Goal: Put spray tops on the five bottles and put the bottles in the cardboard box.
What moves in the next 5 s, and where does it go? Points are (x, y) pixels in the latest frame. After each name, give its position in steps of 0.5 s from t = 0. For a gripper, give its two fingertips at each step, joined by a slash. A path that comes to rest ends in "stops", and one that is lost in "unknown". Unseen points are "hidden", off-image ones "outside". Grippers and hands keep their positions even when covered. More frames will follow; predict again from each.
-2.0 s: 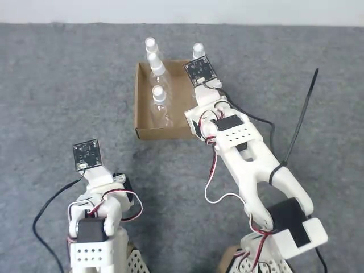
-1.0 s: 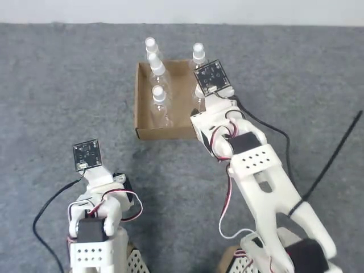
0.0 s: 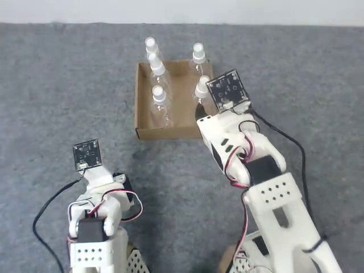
right gripper: (199, 103)/(227, 90) (204, 101)/(235, 87) (209, 102)/(237, 90) (213, 106)/(230, 97) (222, 109)/(239, 100) (225, 113)/(242, 102) (230, 117)/(247, 108) (235, 122)/(252, 114) (238, 127)/(254, 120) (231, 136)/(246, 129) (226, 144)/(239, 138)

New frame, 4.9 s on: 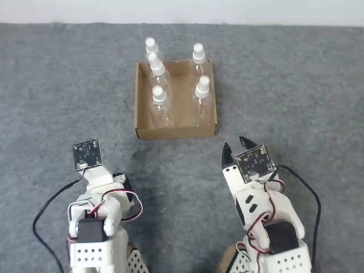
right gripper: (226, 142)/(239, 136) (226, 151)/(239, 145) (226, 160)/(238, 154) (225, 168)/(238, 163) (229, 189)/(240, 185) (234, 189)/(244, 187) (237, 189)/(246, 188) stops

